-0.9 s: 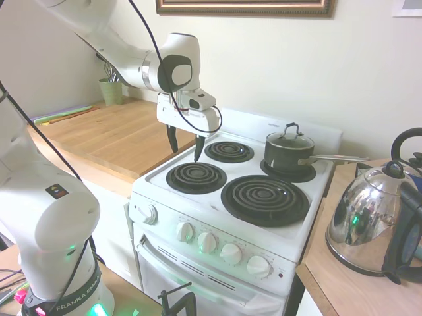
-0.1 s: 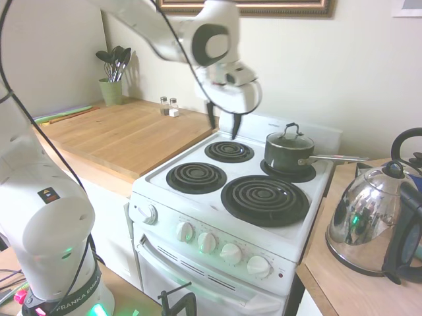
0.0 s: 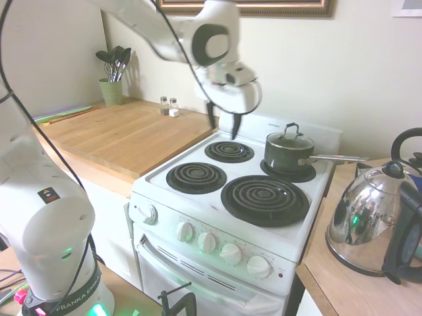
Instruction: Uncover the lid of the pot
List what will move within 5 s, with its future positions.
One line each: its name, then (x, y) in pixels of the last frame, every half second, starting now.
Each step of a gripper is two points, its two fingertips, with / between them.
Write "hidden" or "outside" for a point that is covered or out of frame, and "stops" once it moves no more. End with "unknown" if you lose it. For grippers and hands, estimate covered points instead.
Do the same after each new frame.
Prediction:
glass pot lid: (290, 139) (290, 139) (290, 139) (290, 139) (290, 139) (291, 139) (291, 133) (259, 114) (214, 113) (184, 117) (181, 128)
robot gripper: (214, 129)/(233, 139) (270, 121)/(287, 133) (278, 121)/(294, 132) (282, 124)/(294, 133) (285, 128)/(290, 132) (287, 128)/(289, 130) (290, 120)/(293, 122) (256, 99)/(259, 103) (212, 99)/(216, 101) (182, 105)/(186, 106) (177, 117)/(179, 117)

